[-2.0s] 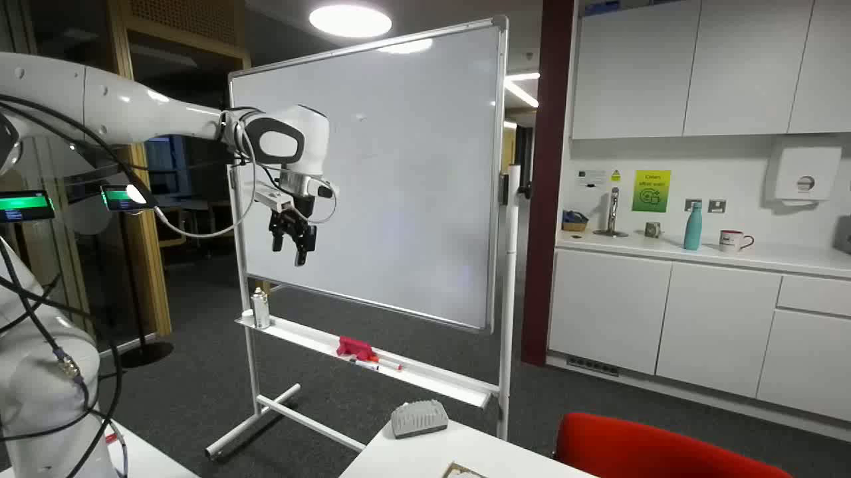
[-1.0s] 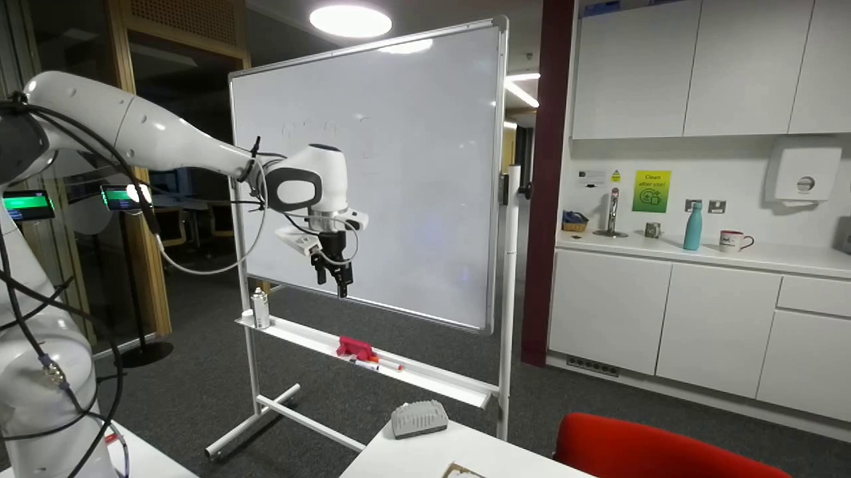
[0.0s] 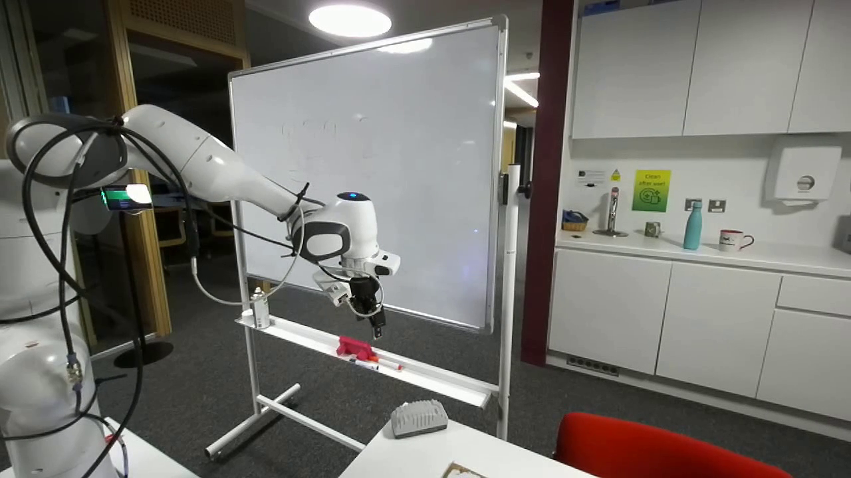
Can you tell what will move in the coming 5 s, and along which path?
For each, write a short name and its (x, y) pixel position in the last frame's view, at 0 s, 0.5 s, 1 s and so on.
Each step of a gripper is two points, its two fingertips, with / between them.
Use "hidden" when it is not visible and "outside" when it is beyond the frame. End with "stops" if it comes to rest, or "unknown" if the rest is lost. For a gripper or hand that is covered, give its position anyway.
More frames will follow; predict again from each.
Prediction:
grey whiteboard eraser: (419, 418) (419, 418) (419, 418) (419, 418) (419, 418) (419, 418) (419, 418) (420, 421) (414, 410) (408, 398) (397, 385)
gripper: (378, 337)/(362, 321) (404, 363)/(389, 347) (402, 396)/(394, 376) (412, 401)/(405, 380) (418, 407)/(409, 387) (421, 419)/(413, 398) (423, 425)/(414, 404) (427, 426)/(420, 409) (427, 423)/(422, 409) (424, 404)/(418, 391) (404, 391)/(397, 379)

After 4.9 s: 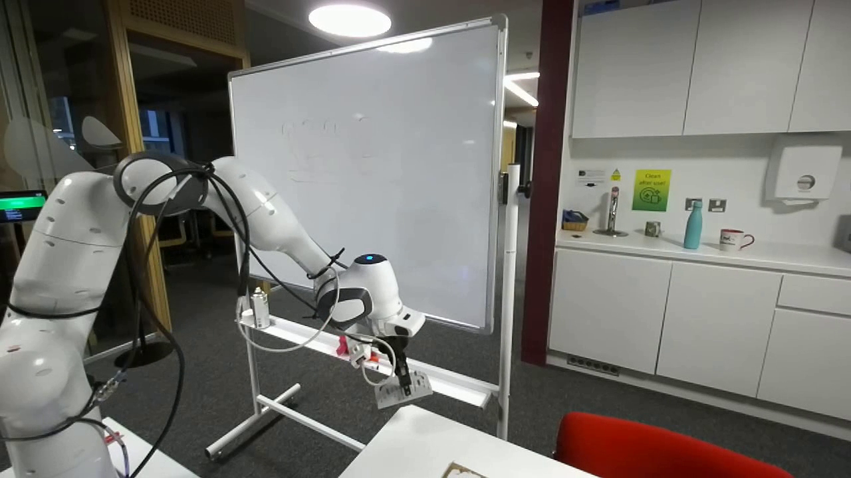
grey whiteboard eraser: (403, 389) (380, 370) (353, 340) (330, 316) (330, 313) (324, 272) (320, 228) (318, 187) (318, 187) (315, 164) (319, 149)
gripper: (410, 394)/(404, 381) (390, 371)/(380, 362) (367, 333)/(354, 330) (338, 309)/(325, 307) (337, 306)/(324, 304) (330, 265)/(316, 267) (324, 205)/(310, 209) (323, 180)/(310, 184) (324, 182)/(310, 185) (320, 159)/(307, 164) (318, 116)/(306, 122)

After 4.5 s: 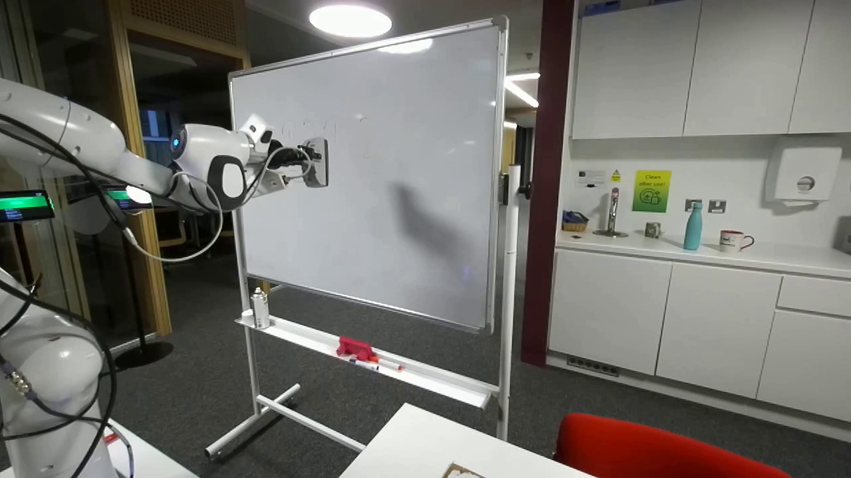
grey whiteboard eraser: (315, 162) (320, 148) (324, 133) (331, 131) (339, 134) (345, 133) (347, 133) (348, 135) (351, 131) (354, 126) (363, 119)
gripper: (320, 157)/(307, 162) (319, 116)/(307, 122) (332, 123)/(320, 129) (334, 120)/(322, 128) (344, 126)/(333, 133) (351, 125)/(340, 133) (353, 126)/(341, 133) (353, 127)/(342, 134) (359, 131)/(347, 138) (359, 119)/(347, 126) (369, 111)/(358, 119)

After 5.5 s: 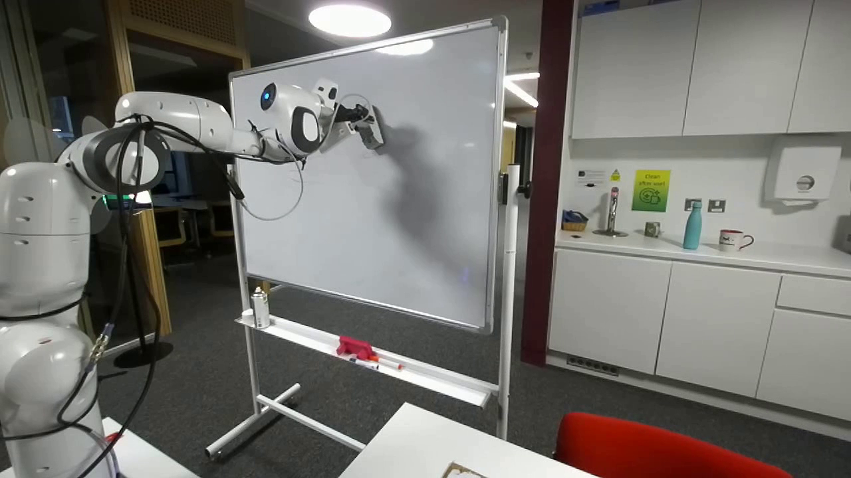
grey whiteboard eraser: (370, 126) (361, 129) (360, 129) (361, 130) (370, 123) (373, 120) (361, 133) (349, 142) (332, 136) (318, 133) (326, 130)
gripper: (373, 121)/(362, 128) (363, 122)/(352, 131) (360, 122)/(350, 131) (360, 121)/(351, 132) (365, 111)/(357, 123) (375, 109)/(365, 121) (359, 122)/(349, 132) (350, 133)/(339, 143) (337, 123)/(327, 134) (313, 124)/(303, 135) (324, 115)/(315, 127)

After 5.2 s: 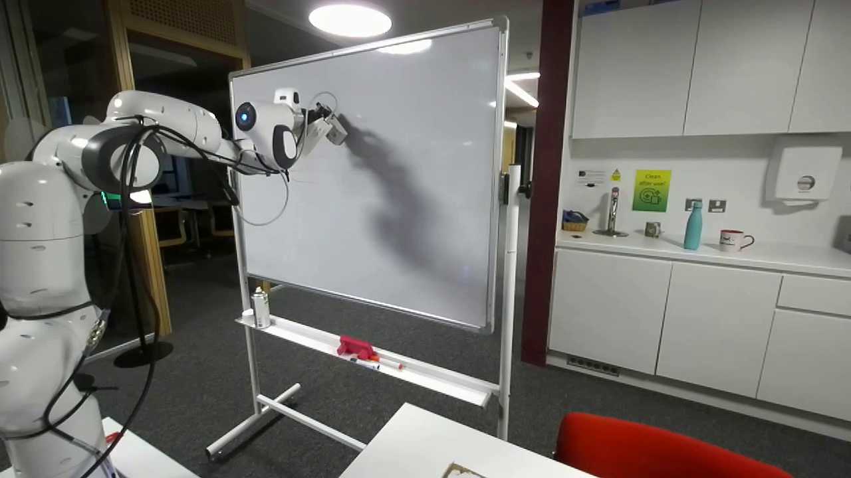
grey whiteboard eraser: (334, 129) (333, 135) (323, 140) (314, 142) (305, 147) (297, 154) (290, 155) (296, 149) (302, 147) stops
gripper: (331, 116)/(322, 128) (333, 122)/(323, 133) (324, 132)/(313, 141) (318, 133)/(306, 140) (314, 136)/(301, 144) (299, 146)/(287, 153) (291, 147)/(280, 156) (295, 138)/(285, 148) stops

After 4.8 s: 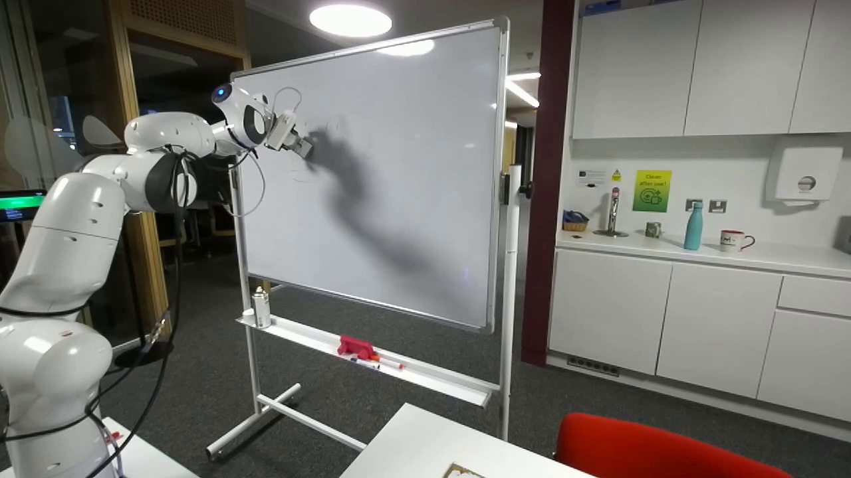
grey whiteboard eraser: (299, 145) (300, 139) (301, 124) (305, 113) (306, 121) (306, 129) (308, 134) (305, 129) (299, 120) (294, 129) (295, 135)
gripper: (297, 135)/(290, 147) (297, 130)/(293, 143) (296, 114)/(294, 129) (301, 103)/(300, 118) (301, 111)/(299, 126) (301, 119)/(298, 133) (303, 127)/(300, 141) (299, 121)/(296, 135) (294, 104)/(292, 118) (289, 120)/(286, 134) (290, 127)/(287, 140)

